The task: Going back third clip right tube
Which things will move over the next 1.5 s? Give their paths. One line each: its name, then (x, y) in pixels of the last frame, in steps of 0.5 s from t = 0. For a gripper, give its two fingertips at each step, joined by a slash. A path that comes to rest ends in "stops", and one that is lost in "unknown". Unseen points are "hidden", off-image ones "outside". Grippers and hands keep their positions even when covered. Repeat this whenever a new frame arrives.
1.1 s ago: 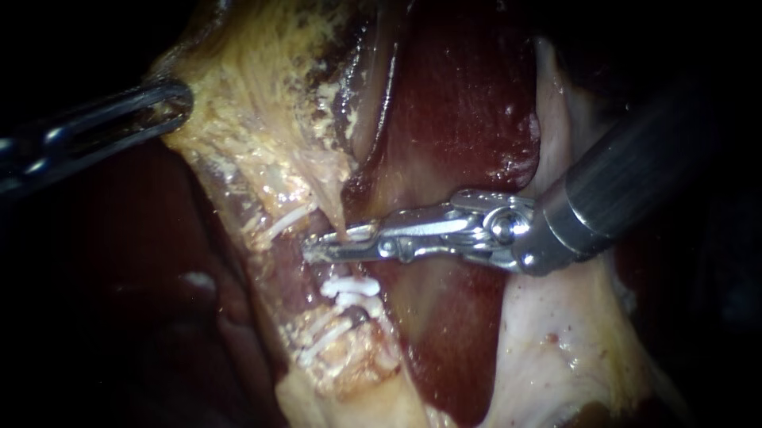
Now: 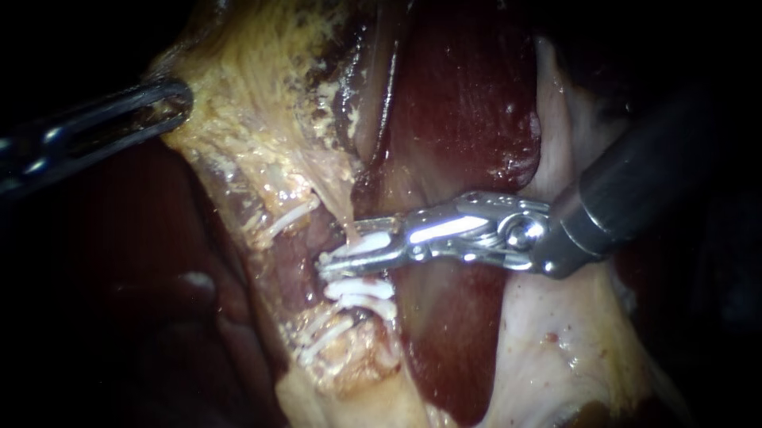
white surgical clip: (355, 248) (337, 244) (338, 243) (347, 242)
left gripper: (189, 105)/(186, 94) (188, 105)/(185, 94) (192, 106)/(188, 95) (208, 113)/(204, 102)
right gripper: (320, 272)/(323, 256) (320, 294)/(319, 240) (386, 289)/(382, 219) (439, 277)/(432, 199)

